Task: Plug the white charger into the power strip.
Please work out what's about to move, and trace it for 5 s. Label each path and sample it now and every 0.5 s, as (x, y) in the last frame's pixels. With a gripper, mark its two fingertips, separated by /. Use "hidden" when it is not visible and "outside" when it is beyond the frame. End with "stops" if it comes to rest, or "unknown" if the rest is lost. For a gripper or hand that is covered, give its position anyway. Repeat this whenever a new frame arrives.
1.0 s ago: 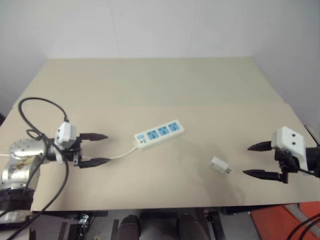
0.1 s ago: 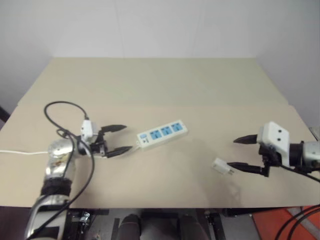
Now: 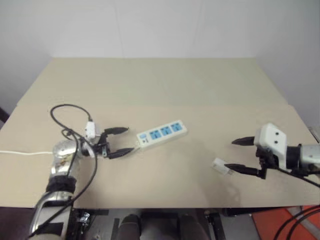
white power strip with blue sockets: (162, 134) (164, 134) (163, 134) (164, 135) (166, 136) (168, 146) (166, 150) (166, 150) (166, 151) (165, 154) (164, 158)
white charger: (222, 166) (223, 167) (222, 166) (222, 167) (223, 167) (222, 167) (222, 166) (222, 166) (222, 166) (206, 157) (181, 144)
left gripper: (129, 128)/(135, 149) (139, 131)/(144, 150) (144, 131)/(150, 150) (146, 130)/(151, 148) (146, 131)/(151, 146) (149, 138)/(150, 156) (146, 142)/(147, 160) (146, 142)/(147, 160) (146, 142)/(147, 161) (145, 145)/(146, 163) (144, 149)/(144, 168)
right gripper: (231, 143)/(223, 165) (232, 143)/(223, 165) (231, 139)/(222, 161) (230, 140)/(221, 162) (229, 140)/(219, 162) (215, 143)/(210, 166) (217, 148)/(209, 167) (218, 150)/(209, 168) (218, 153)/(210, 169) (204, 149)/(197, 159) (178, 134)/(174, 145)

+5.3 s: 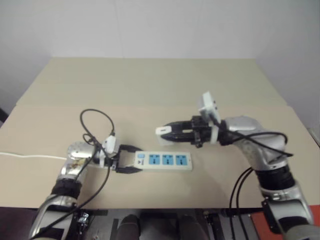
white charger: (165, 136) (158, 143) (154, 149) (154, 151) (154, 152) (155, 154) (154, 155) (155, 155) (155, 155) (155, 153) (155, 153)
left gripper: (143, 151)/(143, 170) (143, 152)/(143, 172) (143, 154)/(143, 173) (142, 154)/(143, 173) (142, 154)/(142, 173) (143, 154)/(143, 174) (143, 155)/(144, 174) (143, 155)/(144, 174) (143, 155)/(144, 175) (143, 152)/(145, 172) (132, 148)/(132, 170)
right gripper: (162, 126)/(161, 136) (156, 134)/(153, 144) (153, 141)/(150, 151) (153, 143)/(150, 152) (153, 144)/(151, 154) (154, 146)/(153, 157) (154, 147)/(151, 157) (156, 148)/(153, 160) (156, 149)/(154, 165) (170, 145)/(169, 164) (188, 140)/(186, 161)

